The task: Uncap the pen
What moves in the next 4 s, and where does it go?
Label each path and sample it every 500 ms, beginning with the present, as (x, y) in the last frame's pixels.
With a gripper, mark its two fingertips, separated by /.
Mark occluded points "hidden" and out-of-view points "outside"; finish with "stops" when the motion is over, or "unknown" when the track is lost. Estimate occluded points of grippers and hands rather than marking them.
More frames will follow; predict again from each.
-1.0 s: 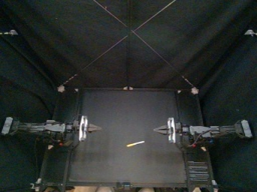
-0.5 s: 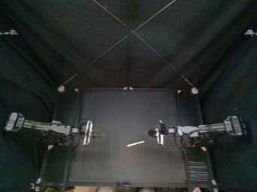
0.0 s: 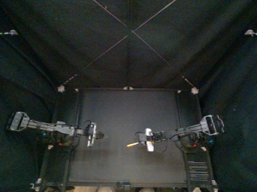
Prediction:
white pen with yellow cap: (135, 144) (135, 144) (135, 144) (135, 143) (129, 137) (128, 132) stops
robot's left gripper: (105, 138)/(105, 138) (106, 135)/(105, 140) (106, 133)/(104, 142) (106, 133)/(105, 142) (110, 128)/(109, 137) (118, 130)/(118, 138) (122, 127)/(122, 136) (122, 128)/(122, 134) (122, 129)/(122, 132)
robot's right gripper: (143, 146)/(143, 146) (142, 150)/(142, 143) (143, 148)/(143, 142) (143, 146)/(143, 143) (136, 141)/(136, 138) (135, 135)/(135, 132) stops

